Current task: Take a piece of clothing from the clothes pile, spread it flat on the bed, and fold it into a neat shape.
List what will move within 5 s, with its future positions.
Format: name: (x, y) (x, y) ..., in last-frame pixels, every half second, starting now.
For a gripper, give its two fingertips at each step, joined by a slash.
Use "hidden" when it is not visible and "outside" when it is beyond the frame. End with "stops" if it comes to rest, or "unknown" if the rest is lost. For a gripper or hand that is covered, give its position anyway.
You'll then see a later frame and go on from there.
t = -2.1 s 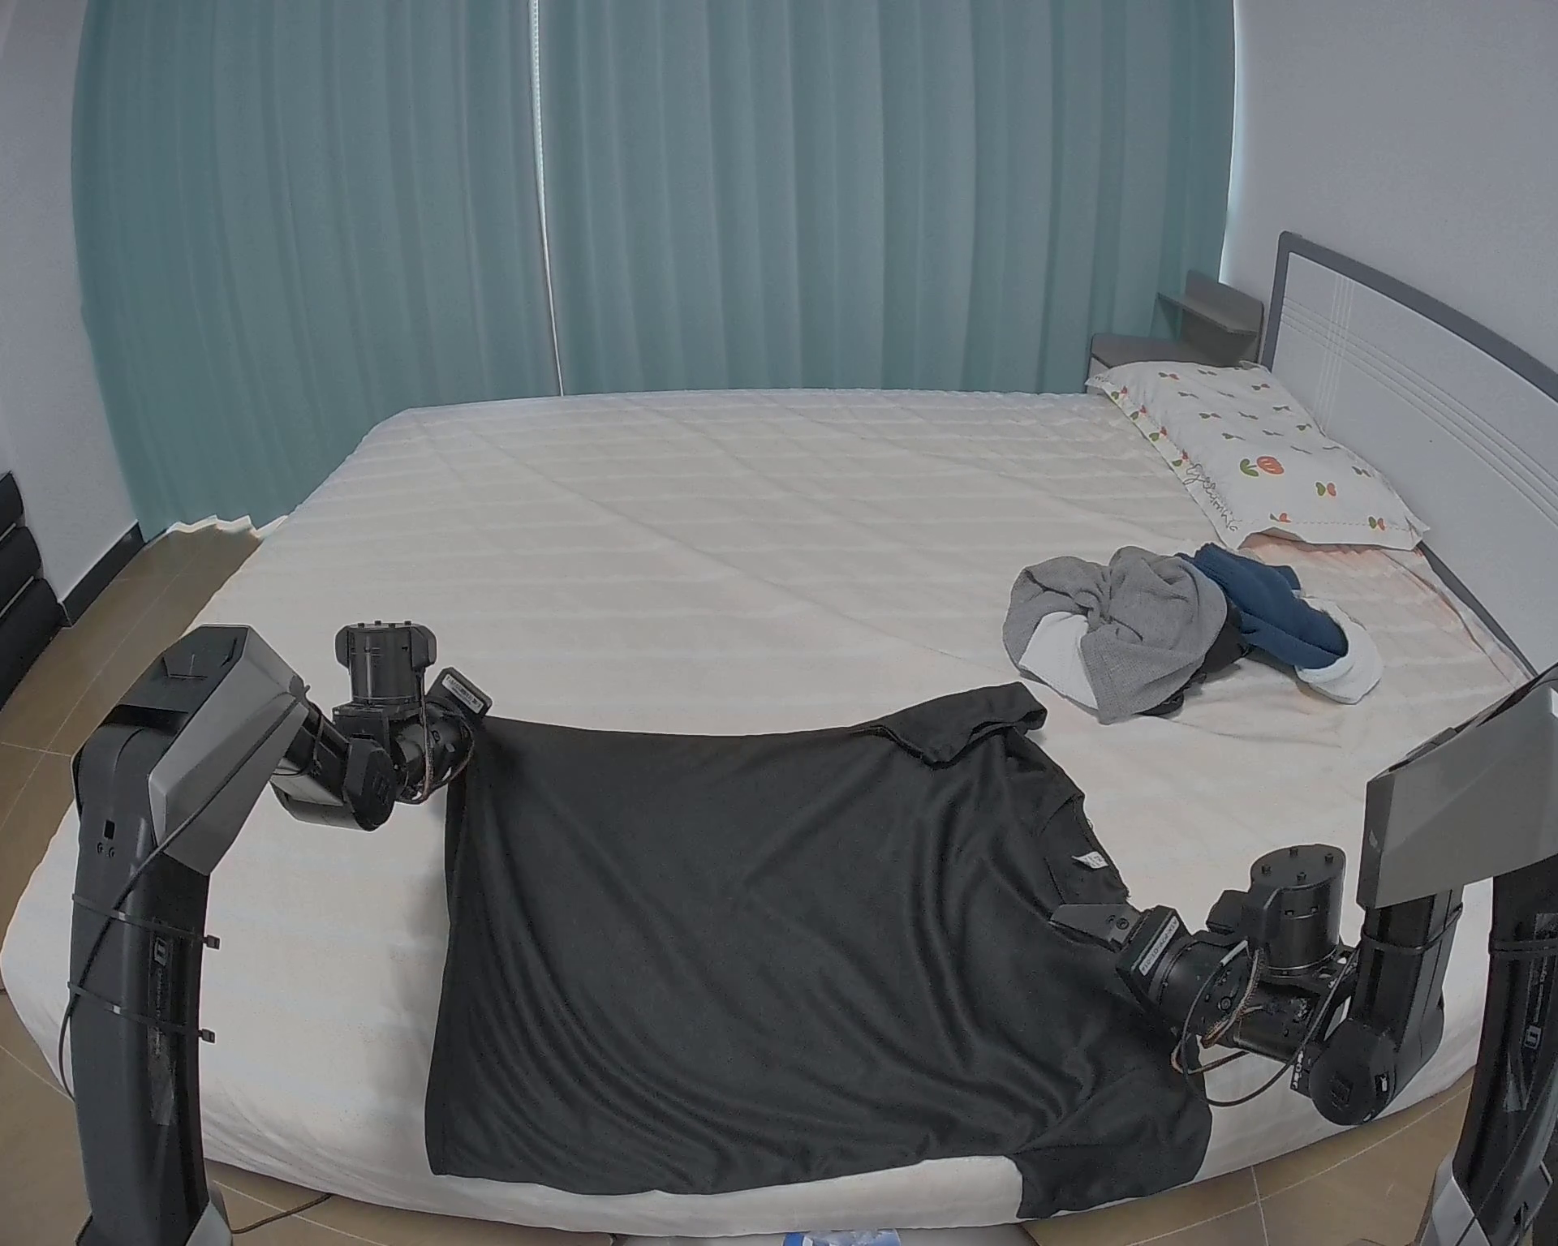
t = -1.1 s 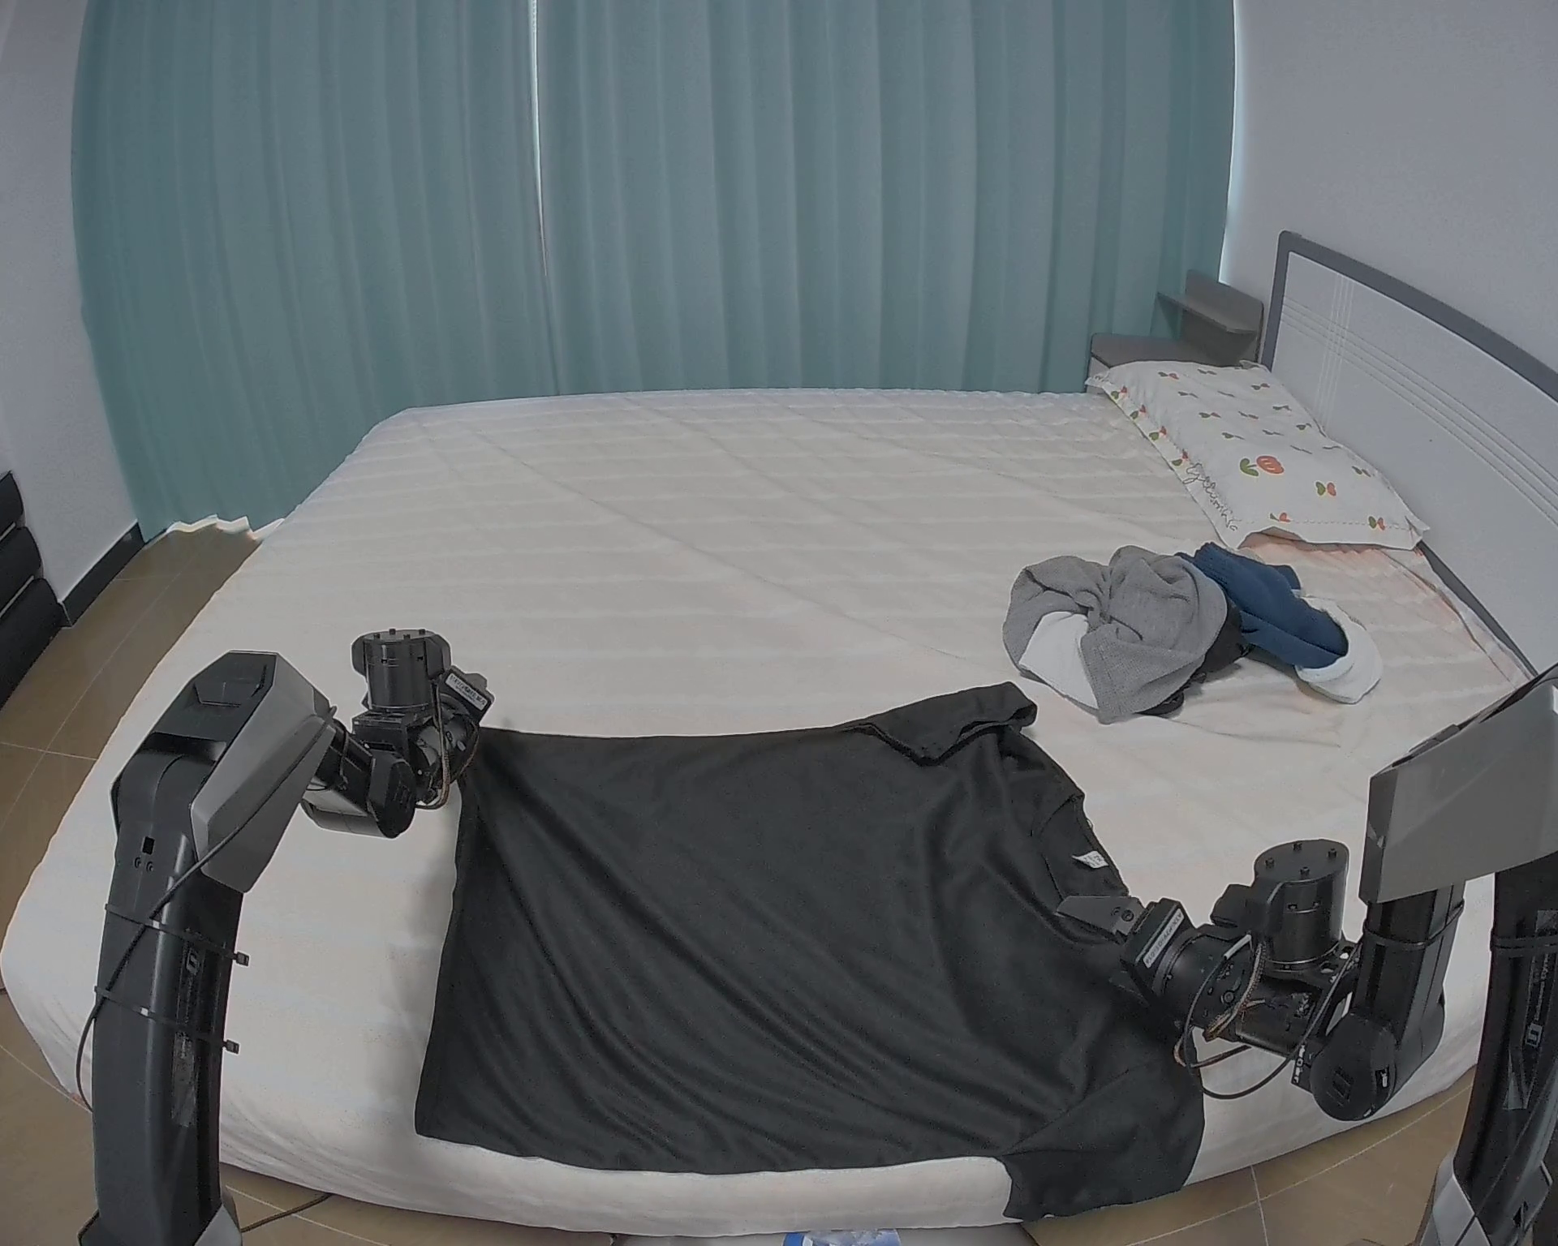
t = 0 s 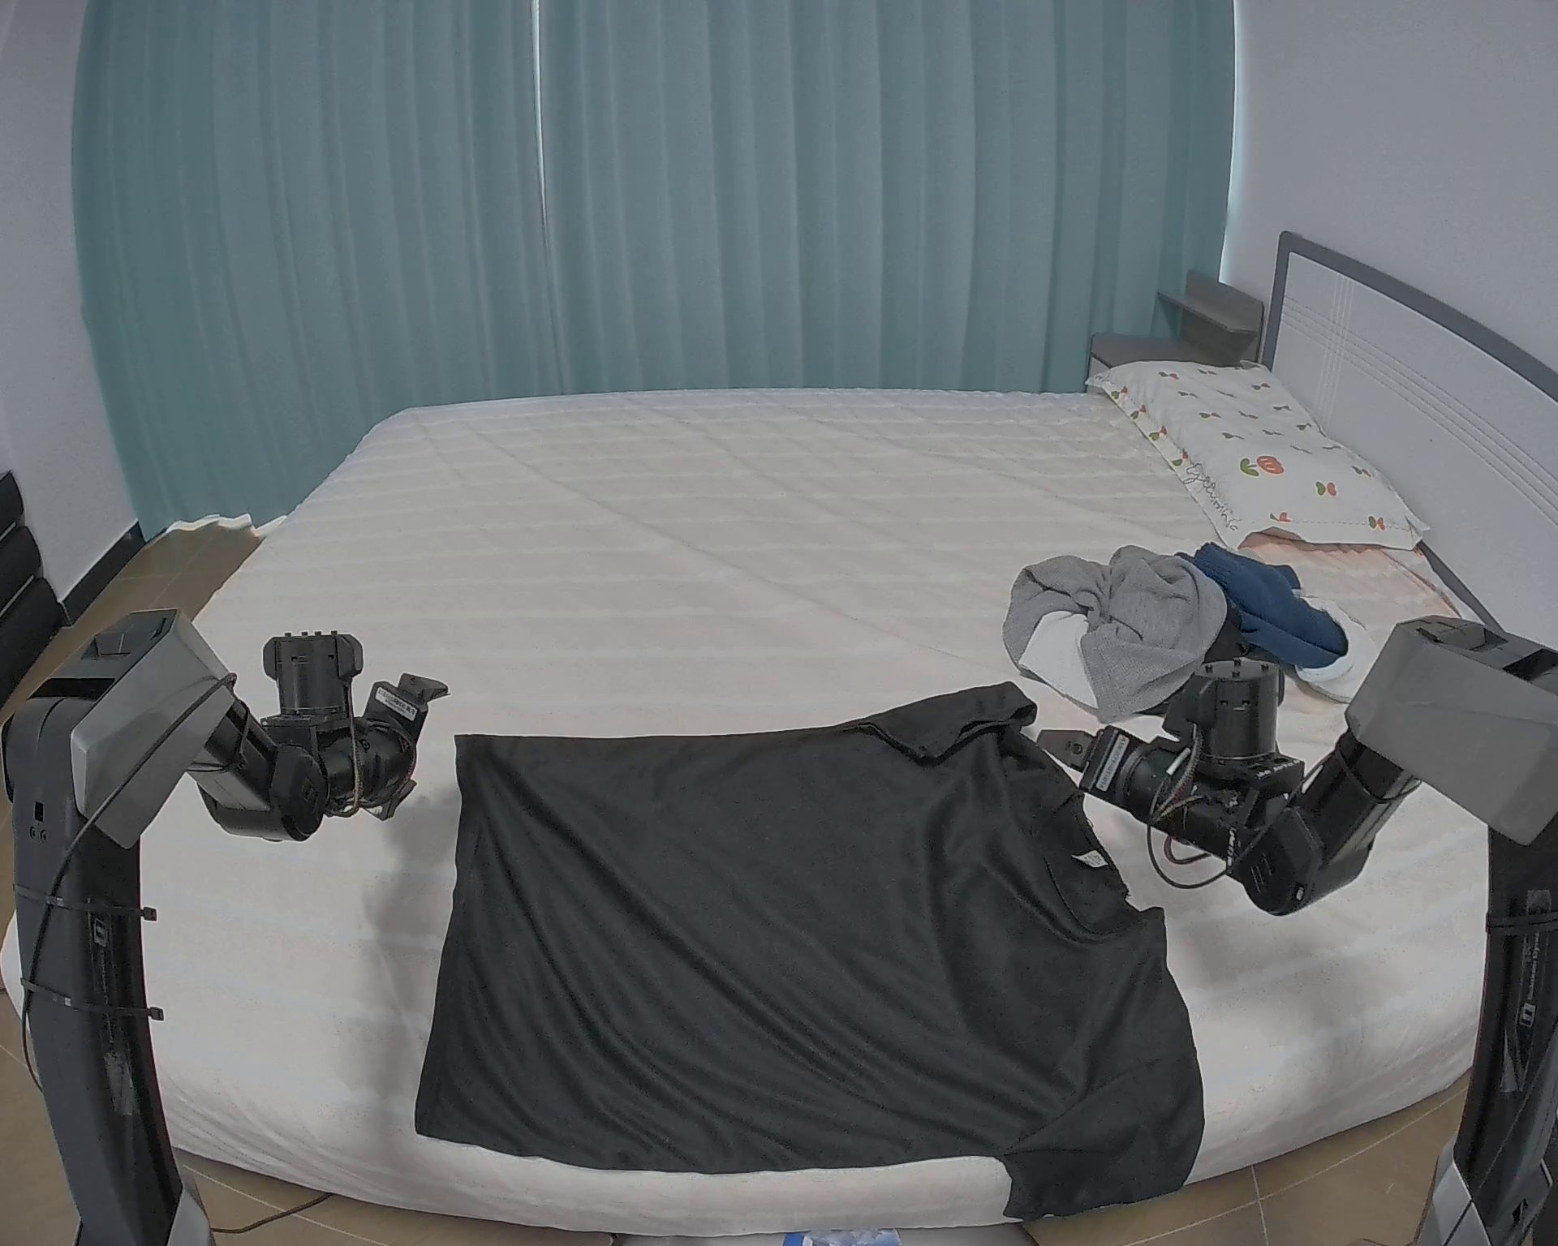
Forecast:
black T-shirt: (796, 949) (796, 949) (797, 948) (803, 942) (813, 932) (813, 934) (813, 931) (813, 926) (811, 868) (802, 841) (783, 840)
robot's left gripper: (412, 782)/(443, 694) (414, 788)/(446, 701) (414, 789)/(446, 701) (414, 787)/(446, 699) (415, 786)/(448, 699) (417, 787)/(450, 699) (416, 789)/(450, 702) (404, 779)/(445, 687) (402, 907)/(447, 816) (425, 931)/(474, 841) (408, 977)/(472, 903)
robot's right gripper: (1047, 728)/(1123, 766) (1009, 711)/(1090, 727) (1028, 730)/(1055, 736) (1069, 671)/(1074, 673) (1083, 663)/(1087, 665) (1057, 652)/(1128, 686) (1071, 676)/(1142, 715) (1112, 749)/(1182, 798) (1128, 790)/(1181, 862) (1116, 825)/(1163, 896) (1112, 855)/(1161, 923)

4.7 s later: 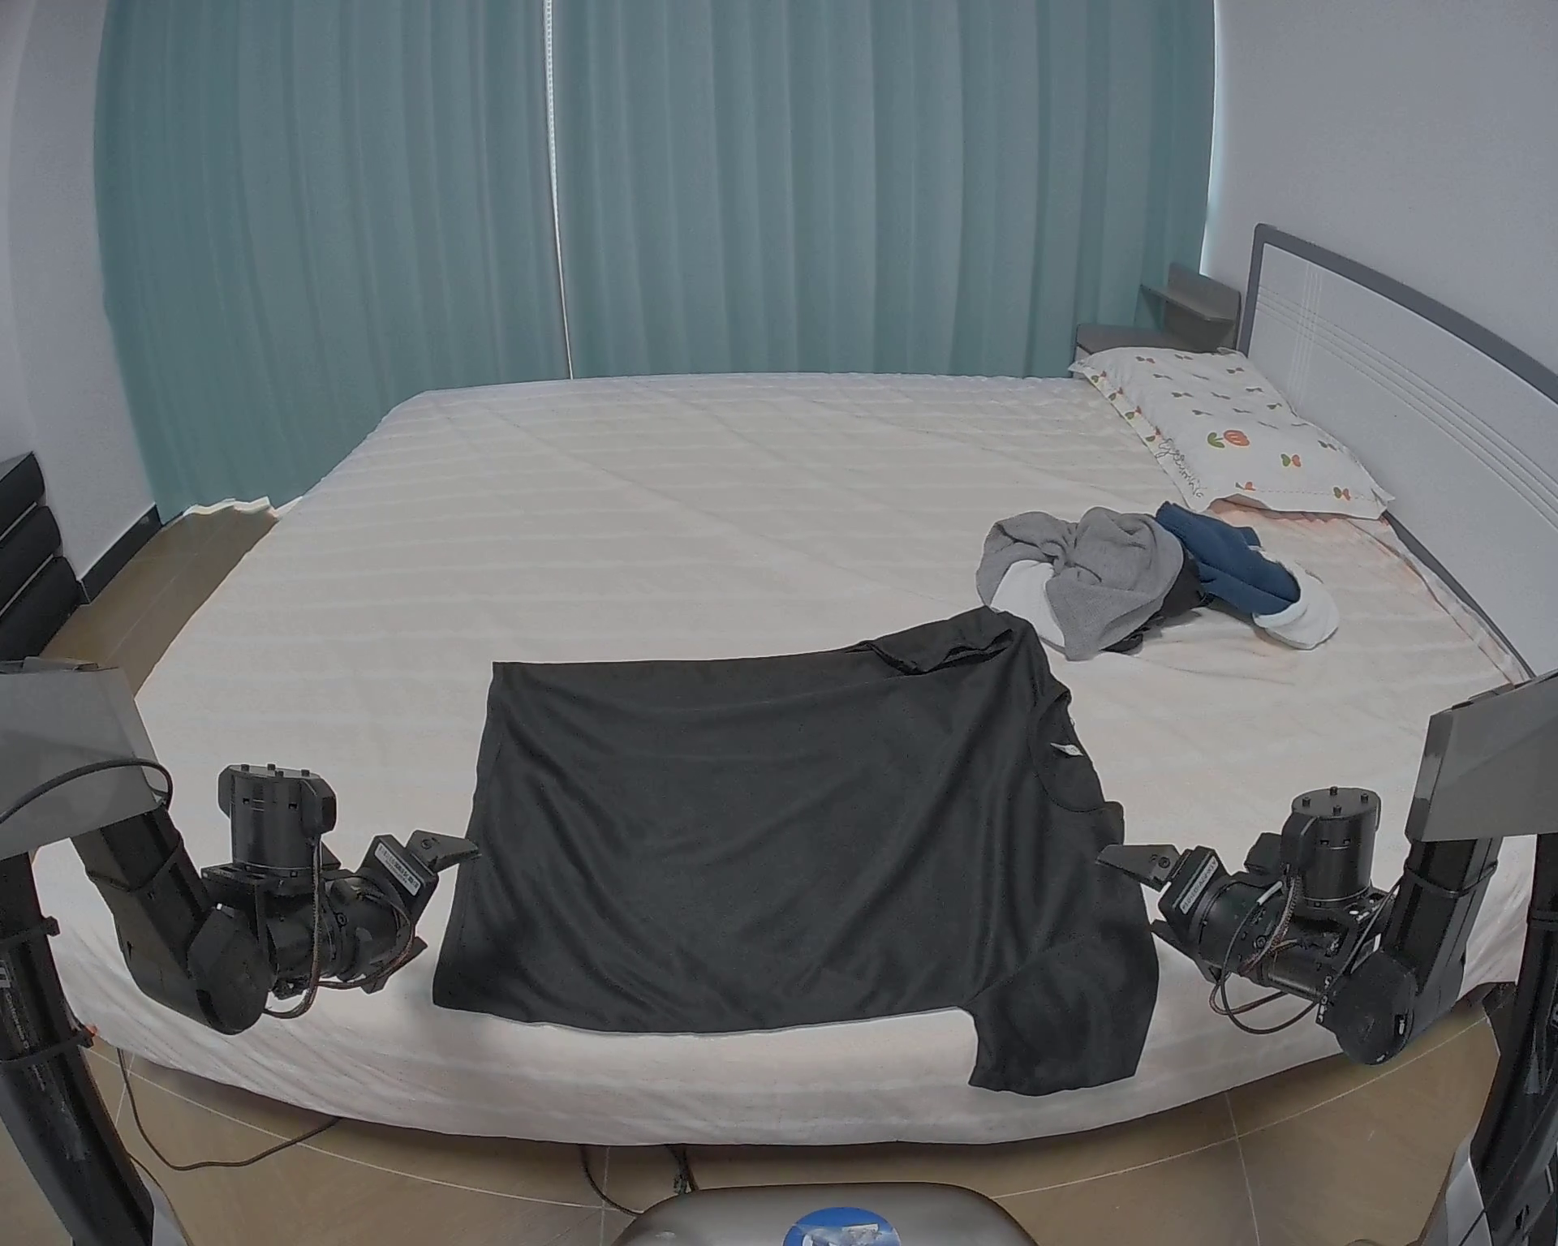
black T-shirt: (796, 837) (774, 842) (772, 842) (770, 842) (768, 844) (767, 847) (767, 847) (768, 841) (769, 832) stops
robot's left gripper: (424, 942)/(475, 853) (390, 1005)/(462, 941) (407, 1007)/(455, 968) (395, 1005)/(399, 1003) (389, 1024)/(394, 1022) (384, 1021)/(389, 1019) (384, 1021)/(389, 1019) (385, 1018)/(390, 1016) (377, 997)/(382, 994) stops
robot's right gripper: (1113, 844)/(1161, 913) (1108, 863)/(1157, 931) (1096, 883)/(1147, 948) (1095, 889)/(1148, 953) (1099, 907)/(1162, 960) (1069, 921)/(1140, 960) (1071, 866)/(1142, 899) (1095, 873)/(1100, 875) (1097, 815)/(1100, 817) (1069, 805)/(1136, 838) (1074, 894)/(1140, 911)

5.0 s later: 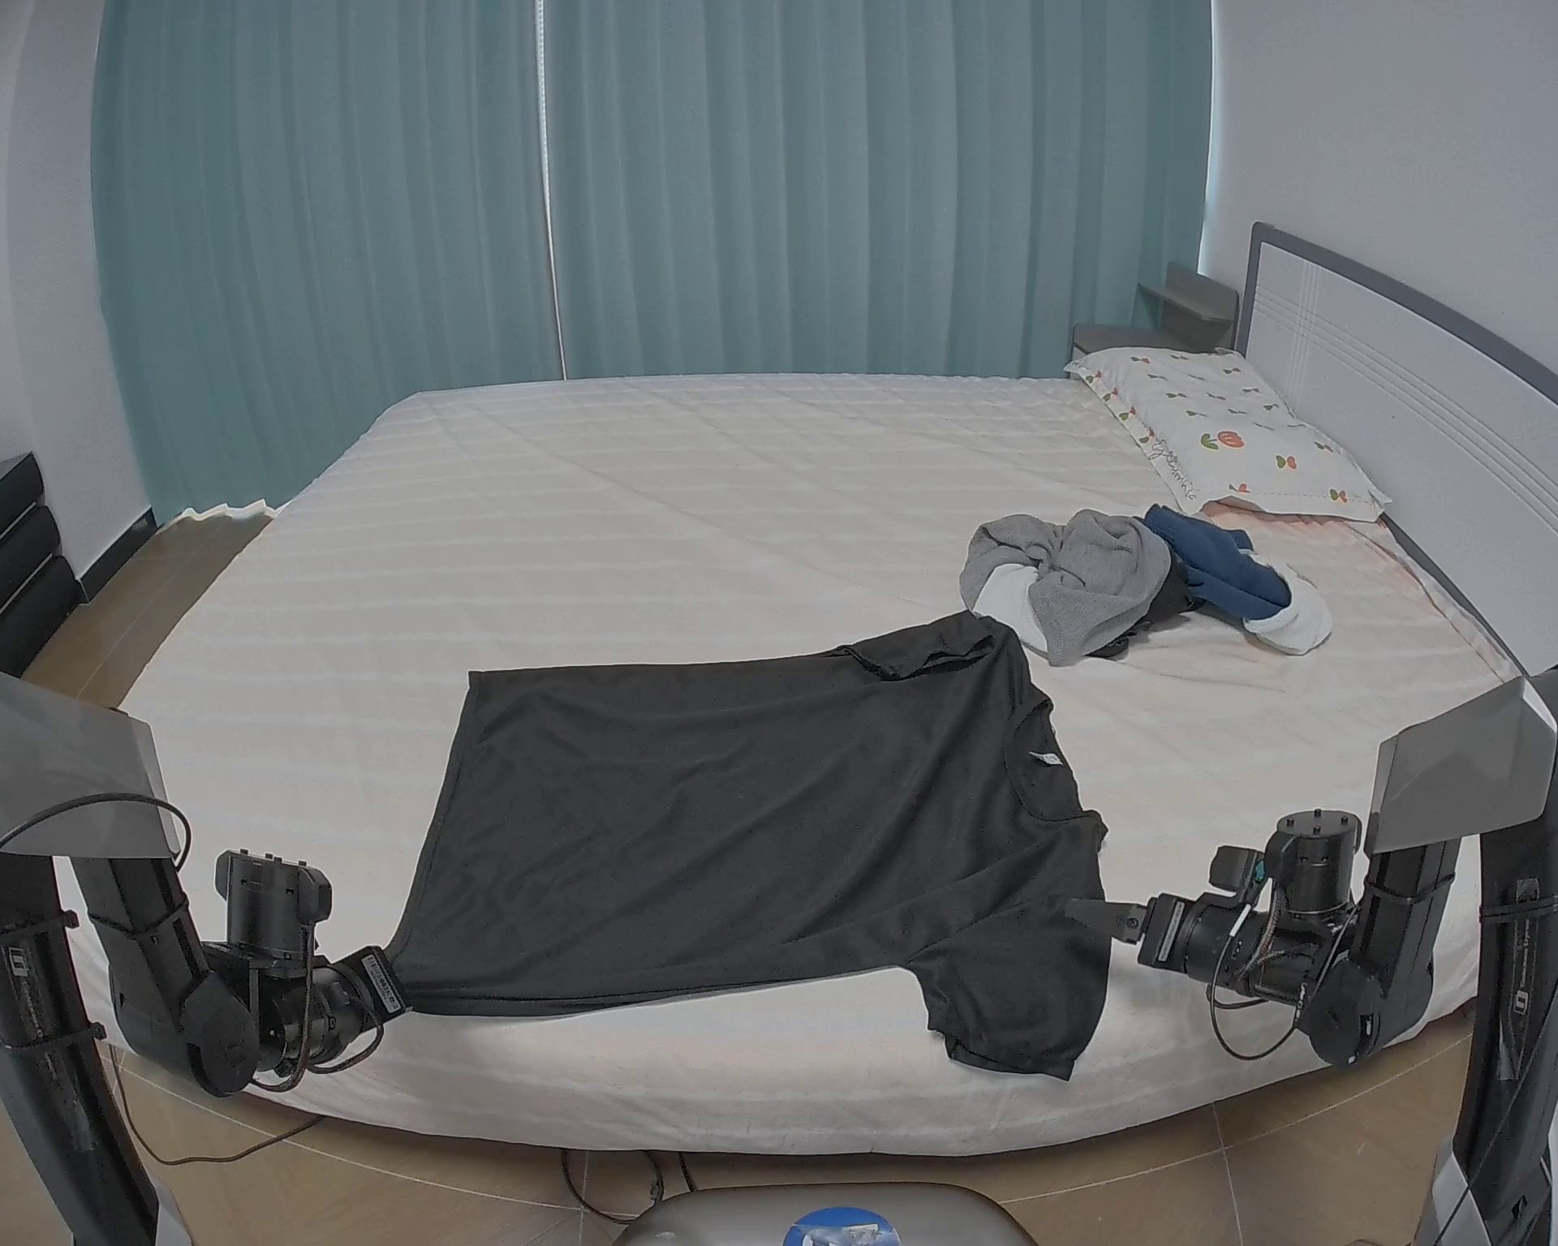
black T-shirt: (764, 827) (764, 827) (764, 827) (768, 831) (773, 842) (772, 852) (772, 866) (770, 880) (772, 898) (776, 918) (777, 930)
robot's left gripper: (377, 994)/(382, 992) (377, 995)/(382, 992) (377, 995)/(382, 992) (377, 994)/(382, 991) (367, 999)/(372, 997) (358, 1029)/(364, 1028) (359, 1054)/(365, 1053) (370, 1070)/(376, 1070) (359, 1088)/(365, 1088) (351, 1116)/(357, 1116) (344, 1111)/(351, 1112)
robot's right gripper: (1074, 894)/(1140, 911) (1048, 945)/(1115, 953) (1034, 952)/(1099, 958) (1108, 964)/(1111, 965) (1134, 1008)/(1138, 1009) (1148, 1024)/(1151, 1024) (1157, 1050)/(1161, 1050) (1175, 1062)/(1179, 1062) (1178, 1091)/(1183, 1090) (1195, 1108)/(1199, 1106) (1200, 1098)/(1204, 1097)

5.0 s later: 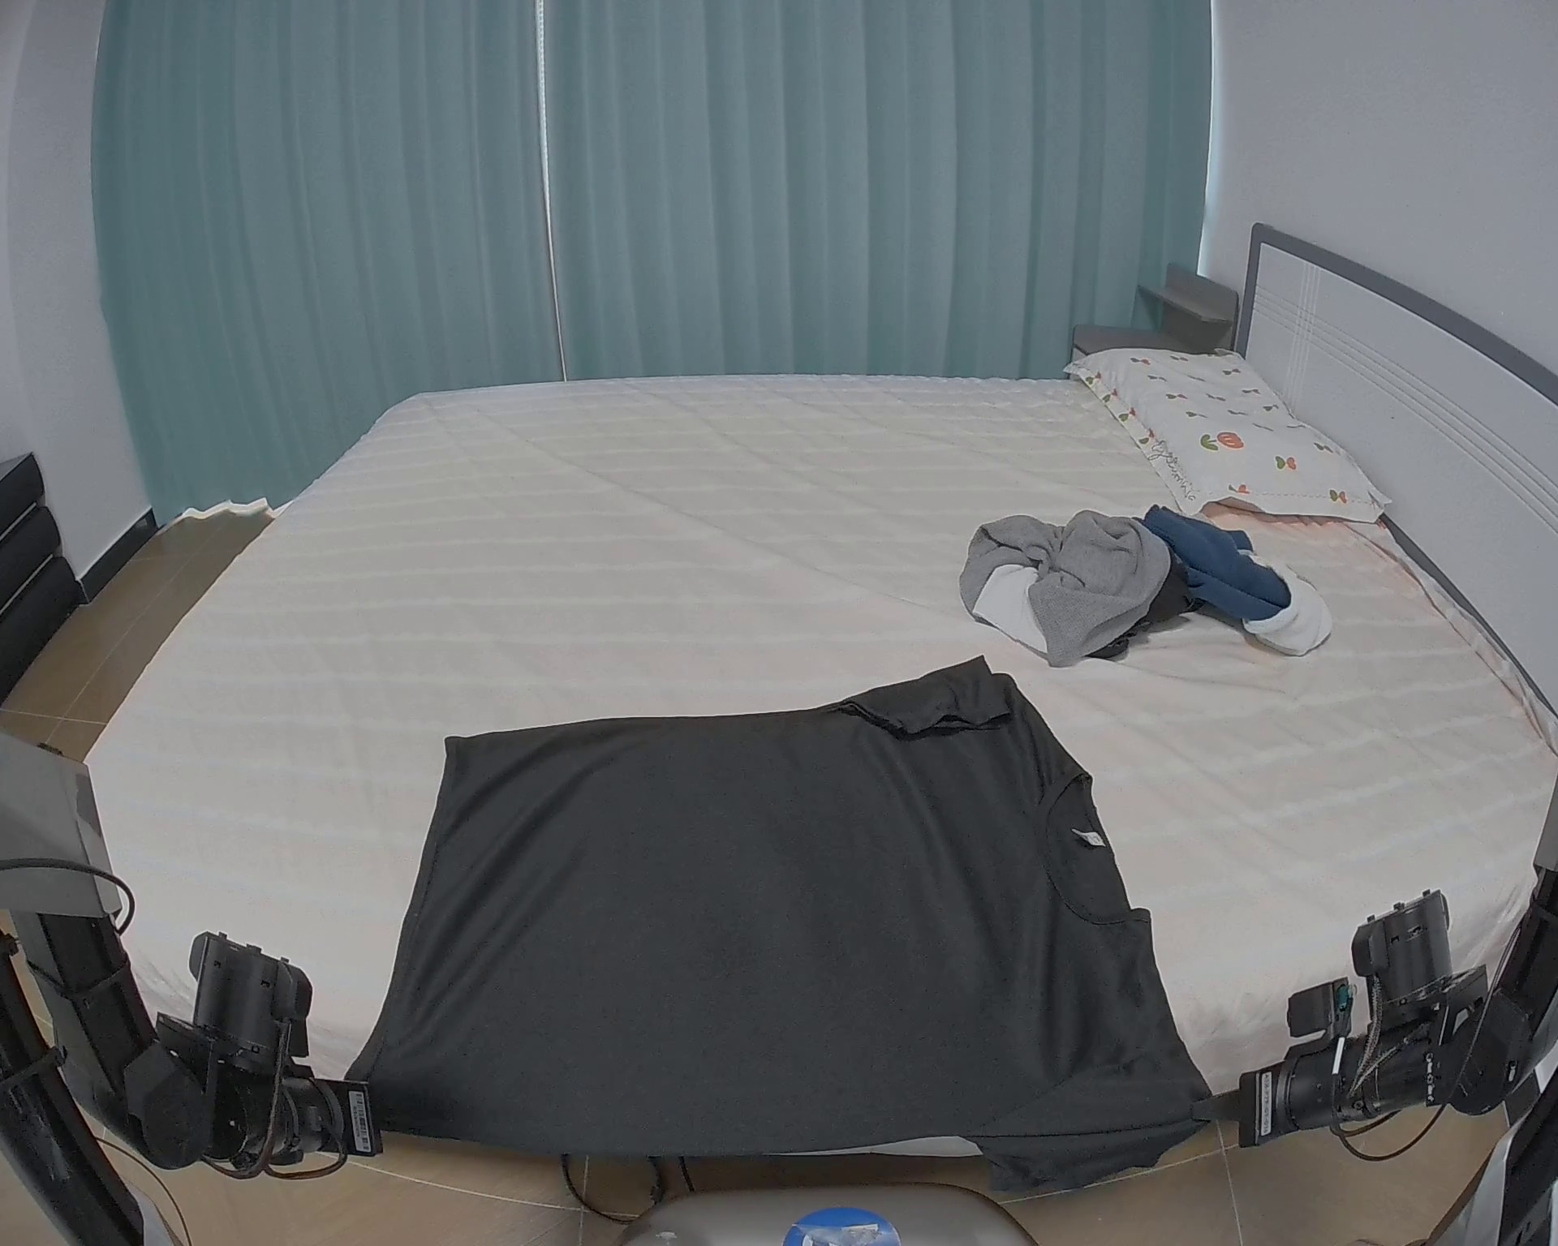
black T-shirt: (777, 930) (772, 893) (772, 881) (769, 874) stops
robot's left gripper: (344, 1111)/(351, 1112) (351, 1002)/(357, 1001) (358, 955)/(363, 953) (365, 933)/(370, 931) (375, 924)/(380, 922) (378, 904)/(383, 901) (363, 914)/(368, 911) (367, 893)/(372, 890) (392, 883)/(397, 880) (395, 893)/(400, 889) (398, 893)/(403, 890)
robot's right gripper: (1200, 1098)/(1204, 1097) (1195, 1010)/(1200, 1009) (1183, 923)/(1187, 922) (1160, 884)/(1164, 884) (1138, 854)/(1141, 854) (1131, 842)/(1135, 843) (1184, 900)/(1188, 900) (1166, 874)/(1170, 875) (1125, 855)/(1129, 856) (1112, 840)/(1116, 842) (1102, 852)/(1106, 854)

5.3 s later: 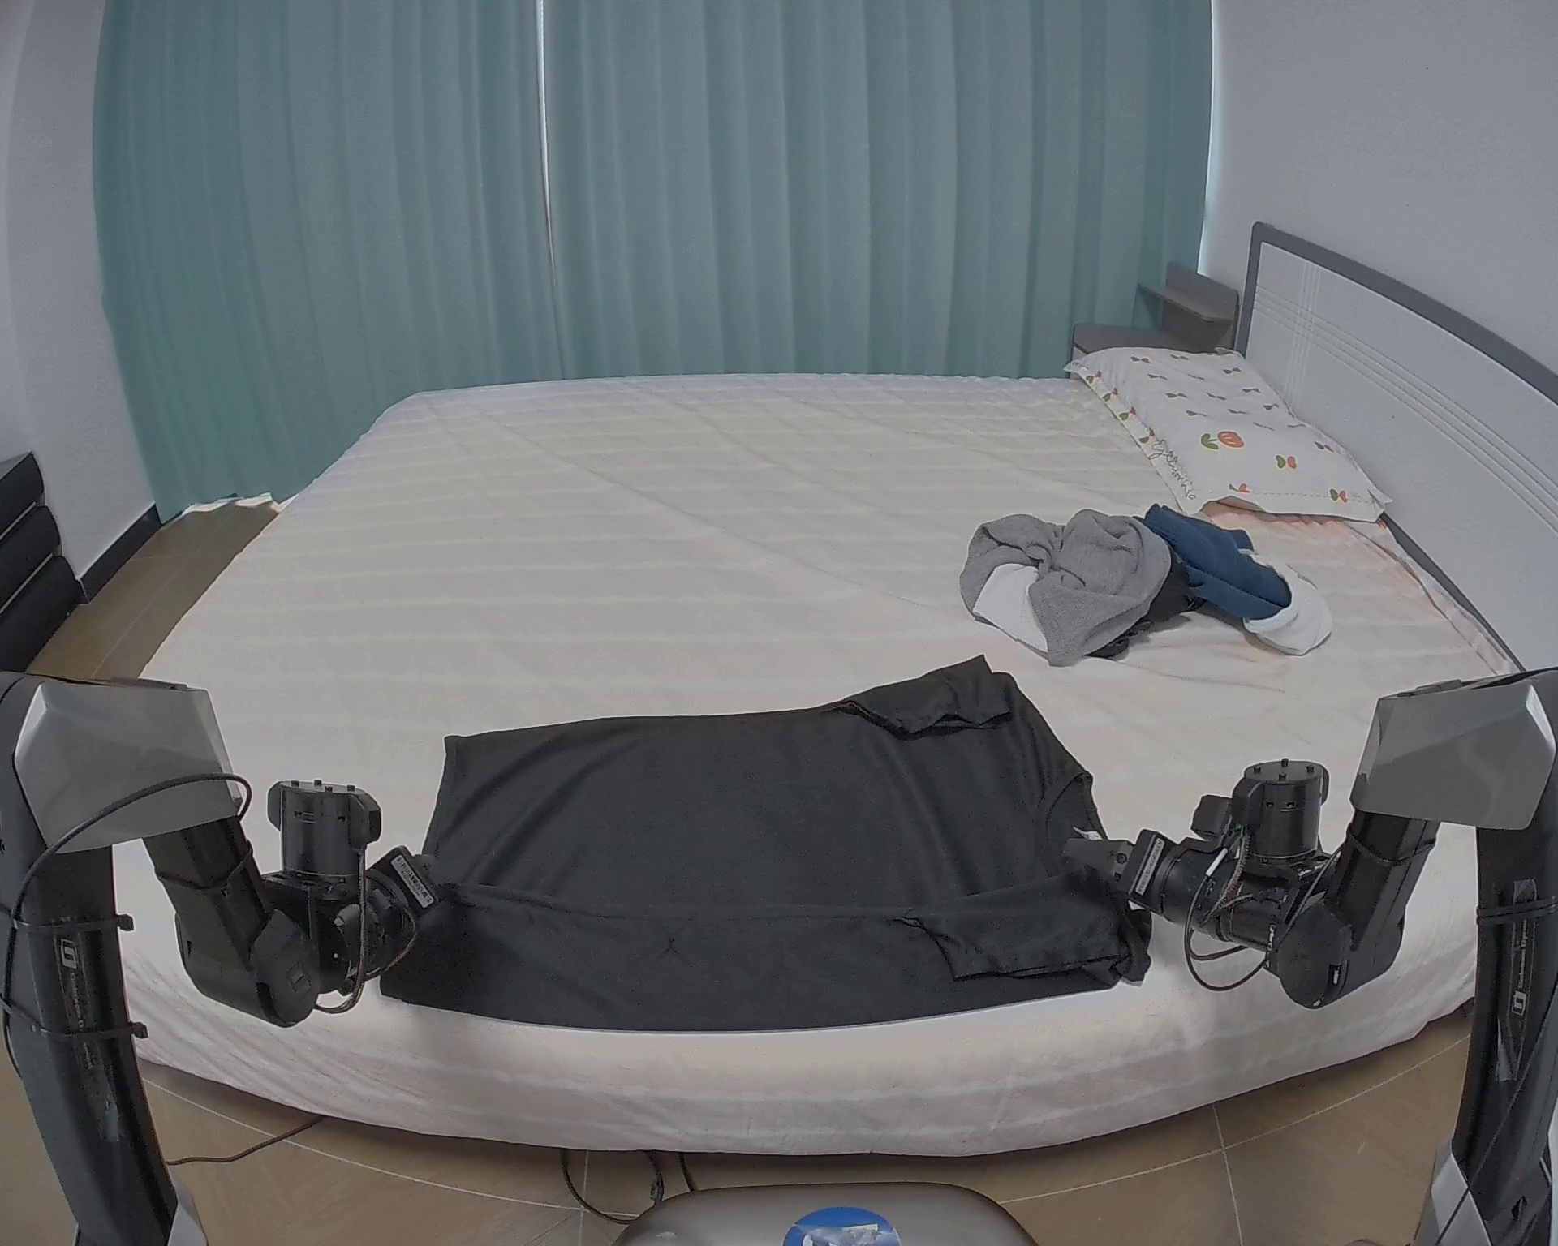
black T-shirt: (767, 864) (767, 864) (767, 877) (767, 902) (766, 925) (764, 947) (764, 949) (764, 973) stops
robot's left gripper: (373, 912)/(431, 869) (359, 915)/(427, 848) (340, 900)/(384, 813) (345, 904)/(388, 816) (348, 911)/(390, 824) (350, 890)/(392, 802) (358, 872)/(401, 786) (363, 853)/(406, 767) (390, 820)/(453, 765) (404, 822)/(471, 777) (408, 834)/(478, 793)
robot's right gripper: (1074, 836)/(1122, 862) (1115, 784)/(1153, 850) (1130, 787)/(1151, 868) (1123, 802)/(1147, 882) (1119, 808)/(1143, 887) (1118, 808)/(1143, 887) (1118, 808)/(1143, 887) (1118, 809)/(1143, 887) (1118, 809)/(1142, 887) (1112, 815)/(1139, 891) (1109, 820)/(1137, 895)

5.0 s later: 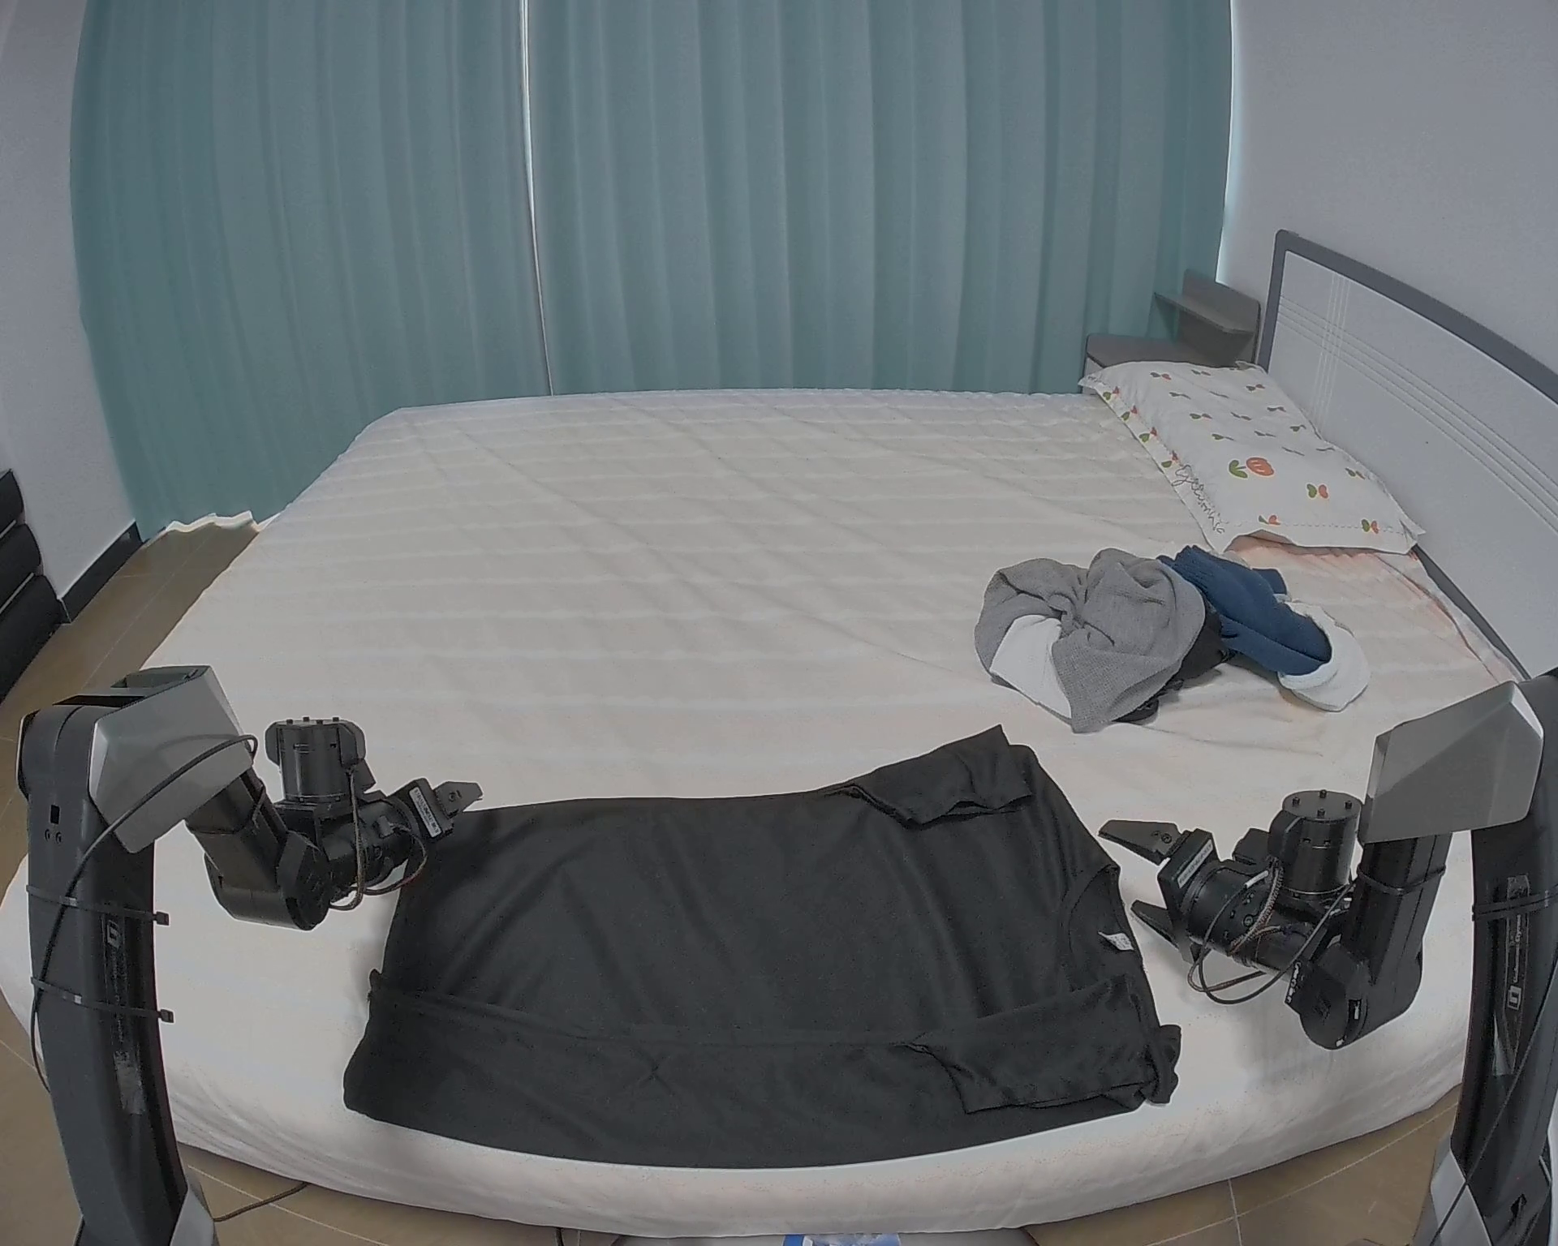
robot's left gripper: (408, 834)/(478, 793) (440, 821)/(444, 819) (430, 808)/(433, 804) stops
robot's right gripper: (1109, 820)/(1137, 895) (1113, 792)/(1144, 866) (1034, 731)/(1088, 801) (904, 736)/(980, 798) (889, 750)/(967, 809) (881, 669)/(952, 727) (883, 632)/(966, 651) (948, 659)/(1025, 685) (999, 675)/(1068, 710) (985, 701)/(1055, 735) (981, 716)/(1052, 750)

